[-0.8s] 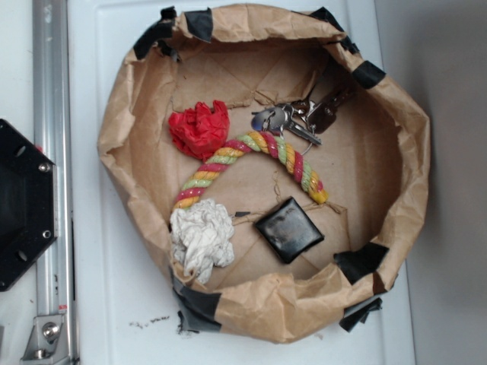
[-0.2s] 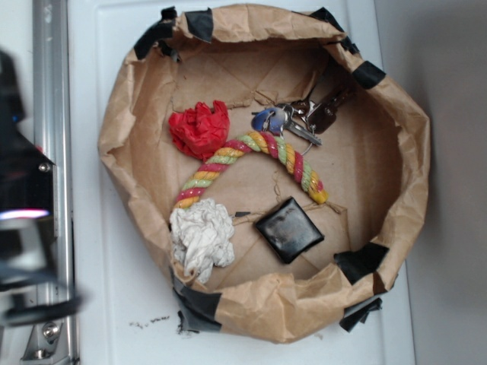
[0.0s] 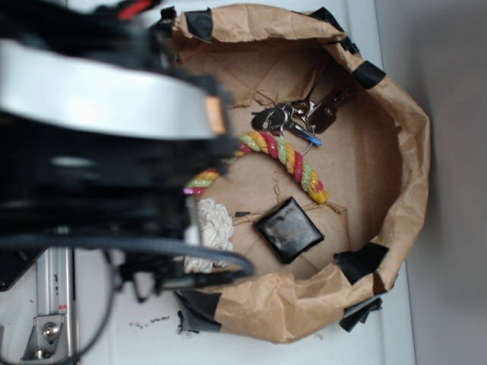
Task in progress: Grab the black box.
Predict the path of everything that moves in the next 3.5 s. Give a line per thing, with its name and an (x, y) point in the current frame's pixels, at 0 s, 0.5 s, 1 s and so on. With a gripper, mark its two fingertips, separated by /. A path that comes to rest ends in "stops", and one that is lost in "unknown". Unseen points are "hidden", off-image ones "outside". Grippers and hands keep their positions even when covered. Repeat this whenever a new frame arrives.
black box: (289, 230) hidden hidden (289, 230) hidden hidden hidden (245, 154)
multicolored twisted rope: (248, 163) hidden hidden (248, 163) (248, 163) (248, 163) (238, 158) (231, 156)
red crumpled paper: hidden hidden hidden (199, 130) (199, 130) (199, 130) (193, 125) (187, 121)
black robot gripper: (156, 148)/(156, 236) (234, 146)/(234, 233) (282, 146)/(282, 233) (259, 173)/(252, 248) (263, 184)/(254, 254) (293, 196)/(284, 259) (287, 195)/(271, 248) (260, 144)/(239, 190)

